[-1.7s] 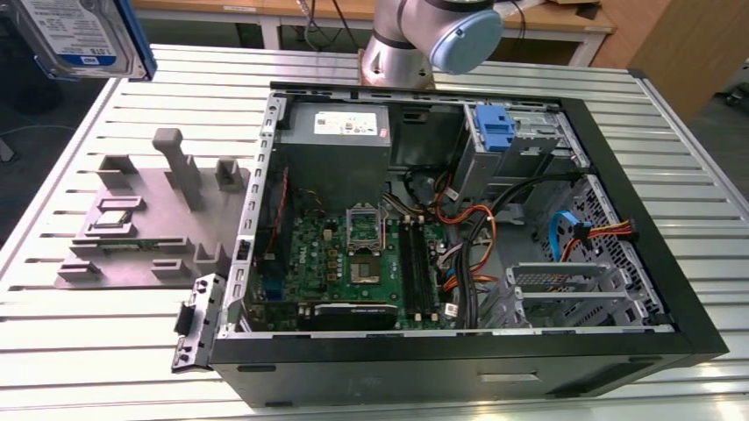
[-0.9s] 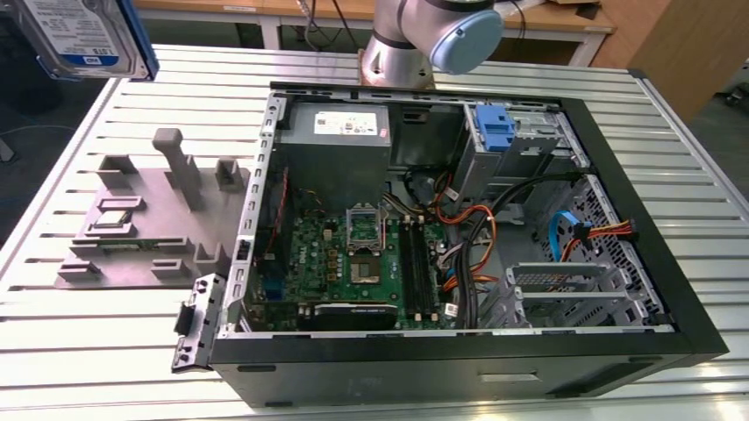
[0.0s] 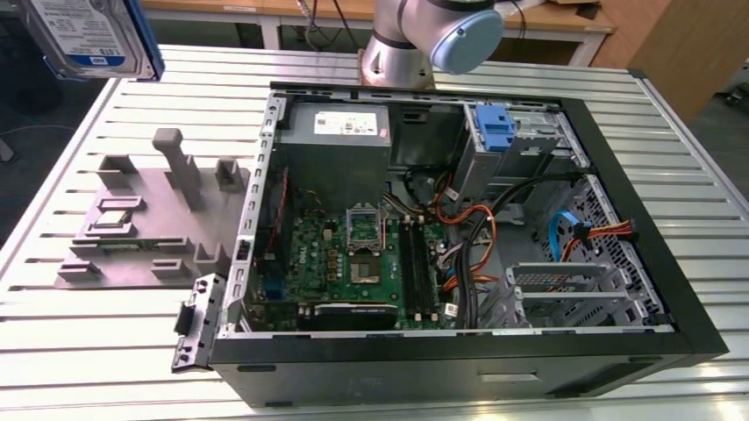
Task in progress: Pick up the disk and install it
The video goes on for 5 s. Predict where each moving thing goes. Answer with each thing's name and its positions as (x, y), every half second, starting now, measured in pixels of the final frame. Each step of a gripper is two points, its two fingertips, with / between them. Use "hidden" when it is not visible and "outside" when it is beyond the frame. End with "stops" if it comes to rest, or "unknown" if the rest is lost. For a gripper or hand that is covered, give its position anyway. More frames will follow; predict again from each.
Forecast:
hard disk in blue caddy: (88, 14) (91, 14) (94, 14) (98, 14) (102, 14) (106, 14) (107, 16) (109, 17) (121, 18) (134, 18) (141, 19)

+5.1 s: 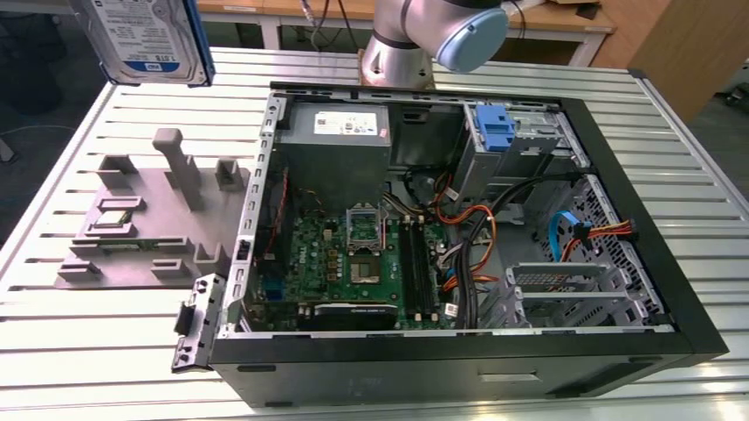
hard disk in blue caddy: (143, 19) (144, 19) (145, 19) (145, 20) (153, 20) (162, 20) (169, 20) (171, 20) (173, 20) (178, 20) (183, 21)

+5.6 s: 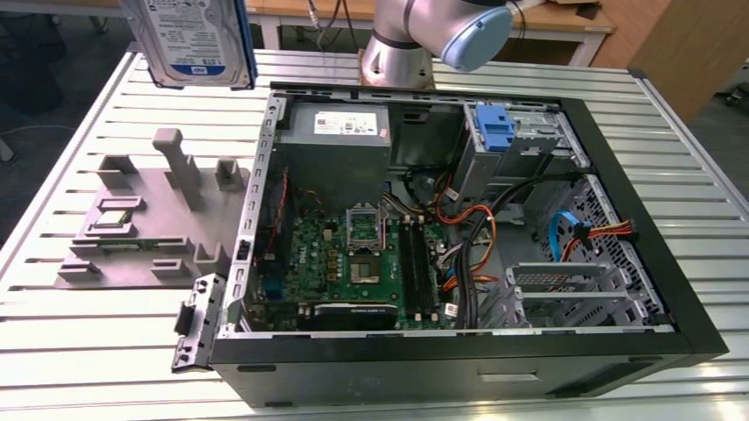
hard disk in blue caddy: (190, 21) (192, 25) (195, 29) (197, 33) (200, 37) (210, 38) (223, 39) (235, 40) (245, 42) (254, 44) (263, 47)

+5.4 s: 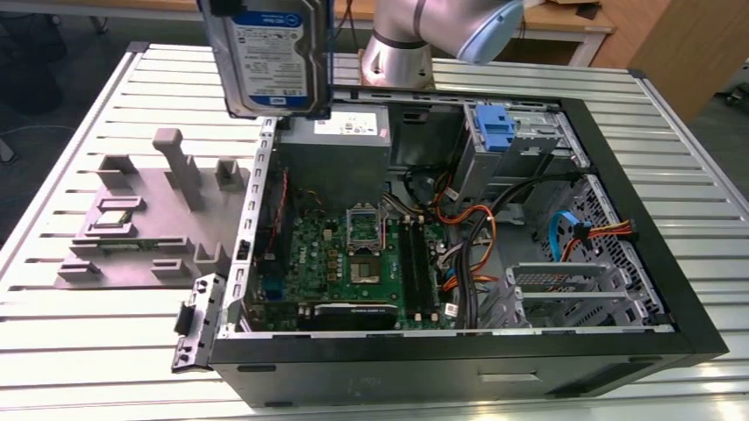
hard disk in blue caddy: (270, 49) (289, 50) (301, 50) (302, 50) (303, 50) (304, 50) (310, 50) (319, 51) (325, 53) (328, 57) (335, 61)
black gripper: (227, 15)/(232, 2) (249, 17)/(253, 4) (262, 18)/(266, 5) (263, 18)/(267, 5) (264, 18)/(267, 5) (265, 18)/(269, 5) (272, 18)/(276, 5) (281, 19)/(285, 6) (288, 21)/(291, 8) (290, 26)/(294, 12) (298, 31)/(301, 17)

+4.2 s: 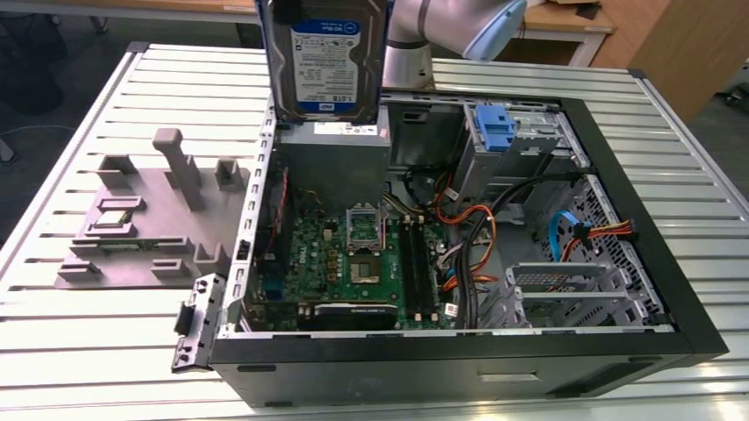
hard disk in blue caddy: (325, 55) (330, 59) (342, 62) (359, 63) (362, 66) (366, 70) (379, 71) (388, 72) (389, 74) (394, 77) (400, 80)
black gripper: (288, 23)/(291, 9) (292, 28)/(296, 14) (306, 31)/(309, 17) (325, 33)/(328, 19) (329, 37)/(331, 22) (332, 41)/(334, 26) (346, 44)/(348, 28) (356, 45)/(358, 30) (358, 48)/(359, 32) (363, 51)/(364, 36) (369, 56)/(370, 40)

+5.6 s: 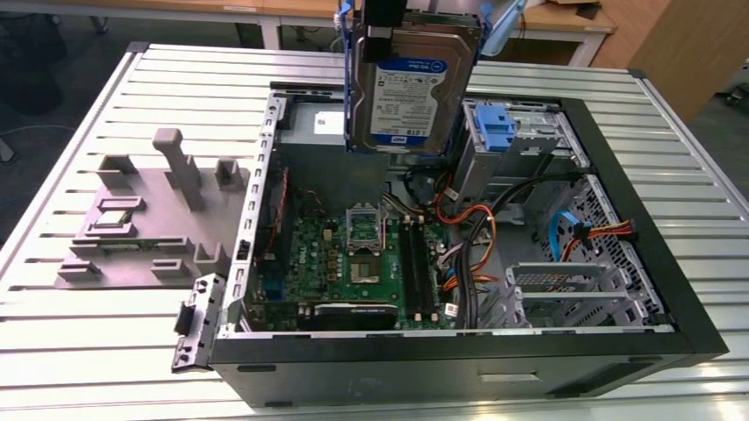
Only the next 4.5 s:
hard disk in blue caddy: (407, 84) (408, 84) (408, 85) (408, 85) (408, 85) (409, 89) (410, 93) (410, 98) stops
black gripper: (377, 61)/(377, 44) (377, 61)/(377, 45) (377, 61)/(377, 45) (378, 62)/(378, 45) (378, 62)/(378, 46) (378, 66)/(378, 49) (379, 71)/(379, 54) (379, 75)/(379, 58) stops

